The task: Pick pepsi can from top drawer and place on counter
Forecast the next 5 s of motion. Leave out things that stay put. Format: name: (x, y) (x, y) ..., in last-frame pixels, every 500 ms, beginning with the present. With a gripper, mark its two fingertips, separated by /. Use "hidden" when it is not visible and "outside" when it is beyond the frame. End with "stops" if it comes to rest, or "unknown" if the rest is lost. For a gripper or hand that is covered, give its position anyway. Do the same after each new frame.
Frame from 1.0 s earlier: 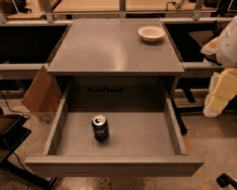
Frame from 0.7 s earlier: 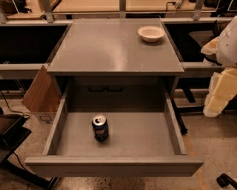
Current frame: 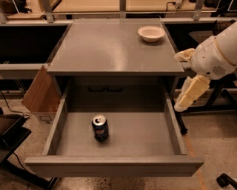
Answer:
blue pepsi can: (100, 128) (100, 128) (100, 128) (100, 128) (100, 128) (100, 128) (100, 128) (100, 128) (99, 128) (103, 108) (110, 74)
robot gripper with yellow fingers: (177, 109)/(175, 56) (156, 115)/(158, 69) (137, 123)/(146, 82) (133, 122)/(143, 81) (127, 127)/(136, 85) (112, 137)/(120, 95) (101, 139)/(109, 104) (94, 137)/(101, 112) (89, 131)/(96, 115) (93, 110)/(100, 95) (98, 73)/(106, 59)

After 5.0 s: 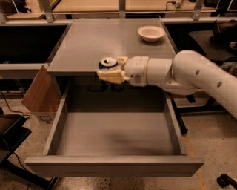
blue pepsi can: (110, 74) (99, 42) (87, 23) (81, 29) (84, 37) (91, 42) (90, 42) (89, 43) stops
robot gripper with yellow fingers: (98, 73)/(106, 59) (88, 39)/(98, 28) (73, 19)/(85, 11) (67, 25)/(79, 18) (73, 35)/(83, 28) (80, 39)/(89, 32) (78, 39)/(88, 33) (75, 42)/(88, 32) (70, 49)/(91, 28) (75, 48)/(96, 26) (89, 46)/(111, 18)

